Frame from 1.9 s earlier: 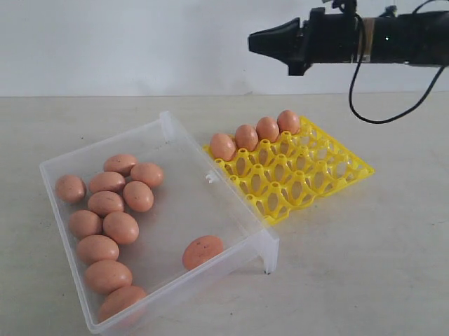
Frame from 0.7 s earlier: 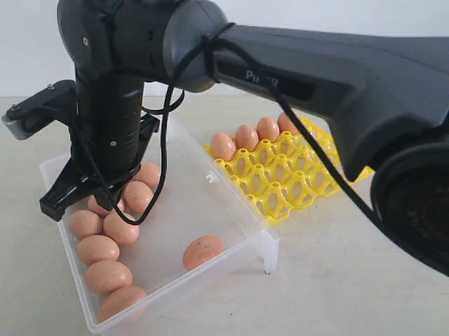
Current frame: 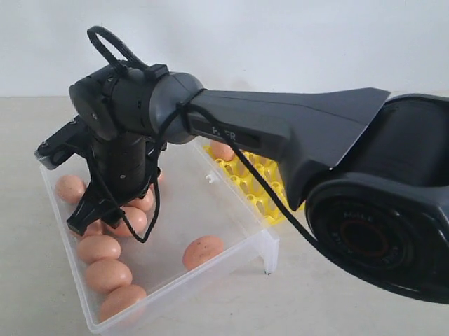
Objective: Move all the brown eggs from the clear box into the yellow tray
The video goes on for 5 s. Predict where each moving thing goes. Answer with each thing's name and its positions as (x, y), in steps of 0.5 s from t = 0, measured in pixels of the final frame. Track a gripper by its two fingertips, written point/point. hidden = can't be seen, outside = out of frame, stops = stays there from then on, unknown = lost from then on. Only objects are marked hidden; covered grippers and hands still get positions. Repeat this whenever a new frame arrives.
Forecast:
brown egg: (138, 196) (138, 193) (138, 193) (137, 193) (136, 194) (134, 193) (125, 169) (97, 91) (205, 99) (265, 122) (242, 130)
brown egg: (127, 221) (127, 223) (126, 223) (126, 223) (132, 230) stops
brown egg: (147, 174) (147, 174) (147, 174) (147, 174) (149, 172) hidden (147, 163) stops
robot's right gripper: (110, 224)/(137, 195) (111, 236)/(134, 198) (135, 160)/(169, 138) (111, 188)/(137, 159) (118, 209)/(142, 181) (119, 204)/(142, 184) (107, 177)/(134, 159) (70, 84)/(111, 74) (279, 50)/(315, 58) (246, 140)/(261, 127) (226, 141)/(242, 125)

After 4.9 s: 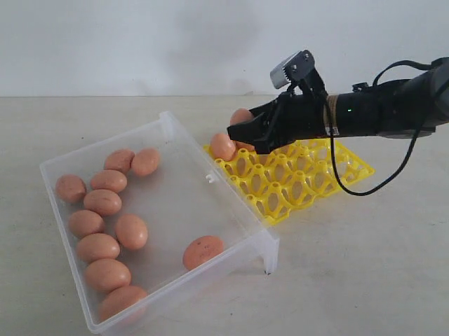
brown egg: (243, 125) (241, 152) (242, 146) (239, 151) (236, 155) (233, 154) (233, 148) (237, 157) (239, 165) stops
robot's right gripper: (231, 130)/(247, 116) (229, 159)/(244, 143) (231, 154)/(246, 136) (229, 151)/(244, 133) (224, 168)/(237, 149) (222, 165)/(236, 146) (220, 158)/(238, 135) (214, 151)/(235, 125) (101, 89)/(106, 86) (186, 157)/(186, 157) (143, 199)/(144, 198)

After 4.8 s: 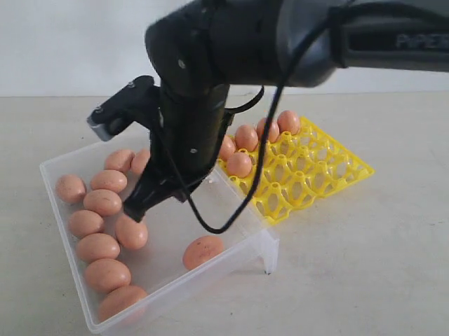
brown egg: (131, 231) (132, 222) (133, 213) (115, 151) (151, 74) hidden hidden hidden (267, 143) (266, 140) (260, 147)
robot's right gripper: (182, 192)/(182, 192) (112, 223)/(145, 202) (115, 239)/(144, 221) (78, 148)/(113, 136) (110, 101)/(148, 86) (305, 40)/(340, 34) (328, 70)/(358, 60) (277, 97)/(299, 87) (253, 153)/(268, 139) (252, 151)/(268, 136) (249, 146)/(267, 132)

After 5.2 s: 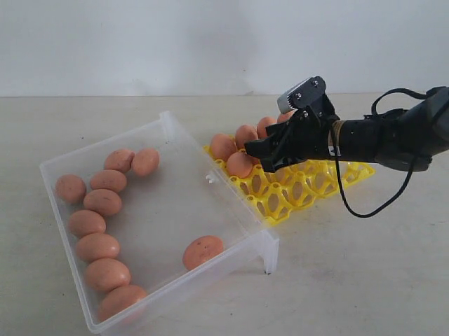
brown egg: (108, 276) (108, 276) (108, 276) (108, 276) (108, 276) (109, 272) (109, 259) (107, 247) hidden (309, 68) (311, 100)
brown egg: (98, 249) (98, 249) (98, 249) (98, 249) (98, 249) hidden (92, 237) (93, 242) (99, 260) stops
robot's right gripper: (248, 147)/(268, 131) (231, 46)/(254, 46) (159, 108)/(159, 108) (143, 223)/(143, 223) (102, 287)/(113, 249) (101, 292)/(114, 254) (95, 285)/(109, 254) (74, 210)/(96, 181) (81, 39)/(125, 36) (413, 70)/(446, 89) (268, 113)/(277, 107)

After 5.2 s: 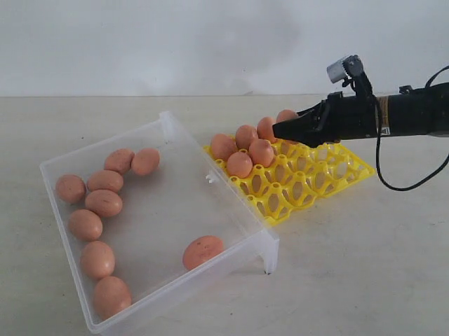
brown egg: (288, 127) (287, 132) (286, 136) (284, 141) hidden hidden hidden (283, 144) stops
brown egg: (98, 260) (98, 260) (98, 260) (98, 260) (98, 260) (98, 260) (98, 260) (100, 259) (103, 235) (99, 179) (69, 76)
robot's right gripper: (273, 128)/(284, 120) (273, 133)/(286, 121) (272, 138)/(290, 123) (262, 88)/(277, 87) (72, 82)/(72, 82) (147, 189)/(147, 189) (78, 245)/(110, 229) (80, 247)/(121, 229) (84, 262)/(123, 246) (88, 258)/(120, 244) (18, 6)/(66, 3)

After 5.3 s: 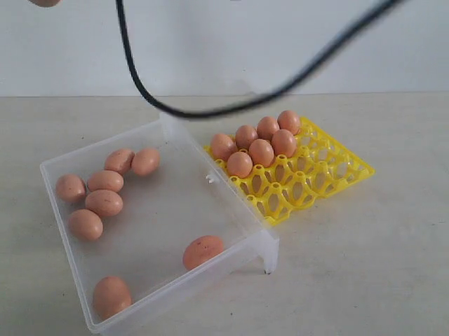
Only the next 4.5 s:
brown egg: (44, 0) hidden (310, 90) (308, 103) (306, 115) (304, 125) (305, 129) (306, 135) stops
robot's right gripper: outside outside (295, 83)/(317, 76) (296, 123)/(313, 110) (293, 127)/(311, 116) (293, 124)/(311, 115) (289, 122)/(316, 111) (286, 84)/(313, 73) (122, 66)/(123, 65) (186, 191)/(186, 190)

